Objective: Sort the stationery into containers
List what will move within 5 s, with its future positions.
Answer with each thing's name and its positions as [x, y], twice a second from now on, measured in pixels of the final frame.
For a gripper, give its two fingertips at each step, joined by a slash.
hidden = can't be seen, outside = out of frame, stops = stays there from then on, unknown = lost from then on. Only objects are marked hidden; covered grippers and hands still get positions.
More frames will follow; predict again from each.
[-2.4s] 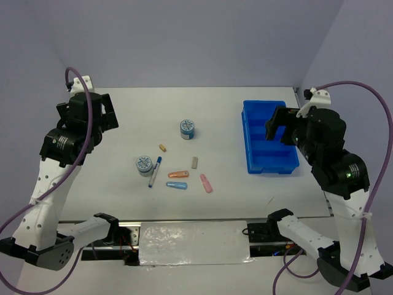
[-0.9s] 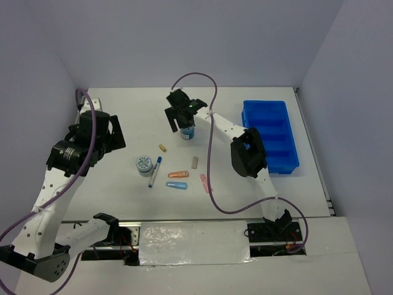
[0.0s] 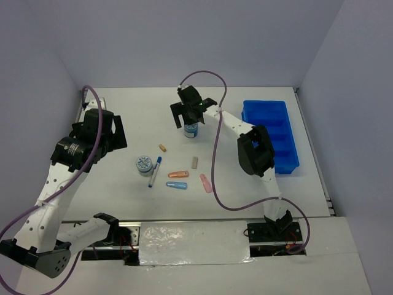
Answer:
blue round jar: [191, 128] [191, 128] [191, 128] [219, 110] [269, 104] [273, 108] [271, 112] [271, 112] hidden hidden [271, 112]
blue round jar: [144, 166] [144, 166] [144, 166] [144, 166] [144, 166] [144, 166] [144, 166] [144, 166] [144, 166] [142, 166] [155, 147]
robot's left gripper: [94, 144]/[120, 139] [93, 145]/[119, 140] [93, 145]/[119, 141] [96, 146]/[122, 141] [101, 147]/[127, 143] [104, 147]/[128, 143] [109, 146]/[134, 143] [126, 162]/[148, 157] [134, 166]/[155, 162] [133, 165]/[150, 162] [146, 134]/[163, 129]
robot's right gripper: [180, 124]/[197, 118] [179, 124]/[197, 118] [183, 128]/[196, 123] [226, 93]/[241, 94] [264, 98]/[279, 102] [271, 101]/[285, 106] [265, 101]/[283, 107] [224, 94]/[244, 95] [218, 121]/[236, 123] [218, 117]/[236, 118] [182, 143]/[196, 135]

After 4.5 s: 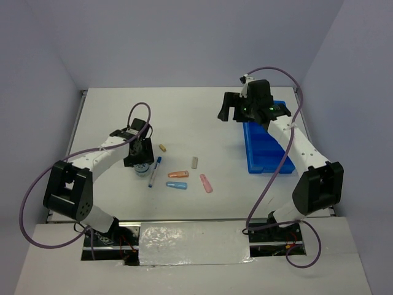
blue round jar: [142, 167] [154, 147] [169, 133] [203, 117] [238, 108] [251, 103] [252, 107] [252, 108] [255, 111] stops
robot's left gripper: [133, 166]/[150, 163] [145, 135]/[161, 130] [158, 137]/[174, 130] [193, 118]/[208, 112] [237, 106]/[248, 103] [243, 102]/[252, 99] [249, 108]/[260, 109] [242, 106]/[254, 108] [241, 104]/[256, 107] [242, 99]/[259, 103] [196, 79]/[217, 76]
robot's right gripper: [219, 116]/[237, 117] [187, 142]/[201, 135] [187, 145]/[202, 146] [225, 130]/[241, 138] [264, 152]/[280, 163] [275, 166]/[290, 179] [271, 170]/[286, 182] [269, 172]/[283, 184] [267, 174]/[282, 186] [264, 175]/[279, 186] [232, 163]/[254, 166]

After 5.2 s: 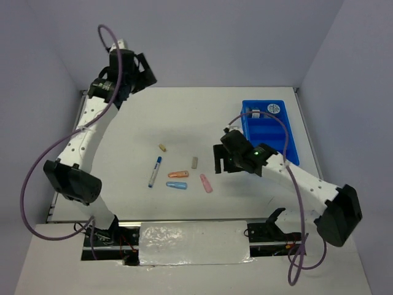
pink highlighter: [206, 183] [206, 183] [204, 183] [224, 156] [261, 126] [268, 128] hidden [264, 131] stops
orange highlighter: [179, 175] [179, 175] [179, 175] [179, 175] [179, 175] [179, 175] [179, 175] [179, 175] [179, 174] [193, 158] [248, 105]
robot's left gripper: [136, 88]/[156, 79] [112, 142]/[135, 136] [114, 147]/[137, 143] [117, 146]/[140, 142] [119, 149]/[141, 145] [118, 153]/[140, 150] [108, 153]/[131, 147] [105, 155]/[128, 147] stops
robot's right gripper: [216, 168]/[235, 166] [194, 183]/[208, 178] [201, 184]/[206, 183] [220, 143]/[225, 145] [258, 122]/[263, 125] [259, 118]/[272, 129] [182, 132]/[197, 123] [176, 175]/[182, 165] [177, 180]/[182, 170] [179, 172]/[181, 167] [226, 97]/[231, 98]

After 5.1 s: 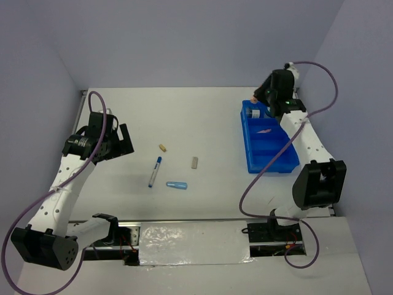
orange highlighter: [258, 96] [271, 117] [260, 127] [259, 127] [259, 127] [259, 127] [259, 127] [259, 127] [259, 127] hidden [259, 127]
light blue highlighter: [177, 185] [177, 185] [177, 185] [177, 185] [177, 185] [176, 184] [243, 121] [265, 123] [268, 130] stops
robot's left gripper: [108, 156]/[131, 149] [113, 157]/[135, 151] [113, 157]/[136, 151] [94, 149]/[116, 138] [96, 160]/[118, 149] [100, 159]/[122, 148] [101, 157]/[123, 148] [109, 149]/[131, 142] [113, 149]/[134, 143] [112, 143]/[134, 137] [113, 143]/[134, 136]
robot's right gripper: [256, 92]/[261, 95] [272, 116]/[274, 121] [262, 110]/[271, 123] [164, 166]/[172, 153] [172, 192]/[177, 177] [176, 187]/[178, 184] [233, 113]/[238, 115] [265, 120]/[268, 125] [262, 111]/[270, 125] [194, 131]/[210, 129] [192, 161]/[206, 159]

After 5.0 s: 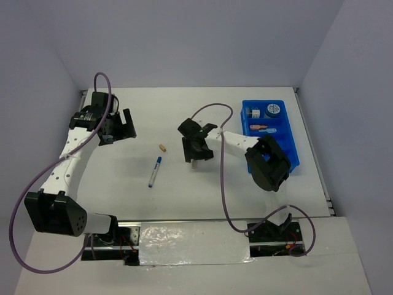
grey eraser: [195, 162] [201, 160] [240, 152] [270, 147] [266, 147] stops
small tan eraser: [163, 148] [163, 148] [163, 148] [163, 148] [163, 148] [163, 148] [163, 148] [176, 141] [218, 128] [257, 127] [263, 138]
robot's left gripper: [112, 142]/[134, 136] [113, 146]/[135, 140] [115, 145]/[137, 139] [119, 140]/[140, 134] [132, 135]/[153, 130] [151, 138]/[170, 133] [153, 145]/[168, 140] [164, 146]/[166, 145] [221, 124]/[221, 124] [265, 119]/[267, 119] [264, 131]/[274, 130]
robot's right gripper: [191, 160]/[206, 158] [197, 164]/[201, 163] [262, 121]/[265, 124] [271, 143]/[274, 148] [267, 135]/[275, 147] [241, 105]/[255, 111] [236, 127]/[251, 131] [238, 130]/[254, 133] [255, 128]/[270, 135] [270, 130]/[285, 140] [272, 135]/[287, 145]

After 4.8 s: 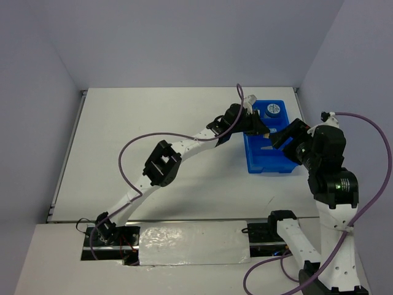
small tan eraser: [266, 134] [258, 143] hidden hidden [253, 141] stops
white marker with blue cap: hidden hidden [155, 172] [155, 172] [159, 173] [196, 175] [275, 147] [276, 158] [272, 161] stops
robot's left gripper: [267, 131]/[269, 131] [264, 128]/[277, 127] [156, 97]/[174, 86] [90, 141]/[110, 125] [109, 137]/[129, 124] [121, 141]/[141, 130] [125, 141]/[145, 131] [125, 136]/[145, 126] [121, 132]/[142, 123] [111, 124]/[136, 119] [74, 165]/[99, 154]
robot's right gripper: [271, 133]/[285, 144] [274, 134]/[288, 144] [217, 139]/[239, 144] [149, 157]/[169, 161] [154, 172]/[163, 174] [192, 169]/[194, 170] [277, 148]/[277, 150] [276, 156]/[277, 159] [279, 129]/[285, 143] [285, 116]/[312, 121] [297, 170]/[326, 171]

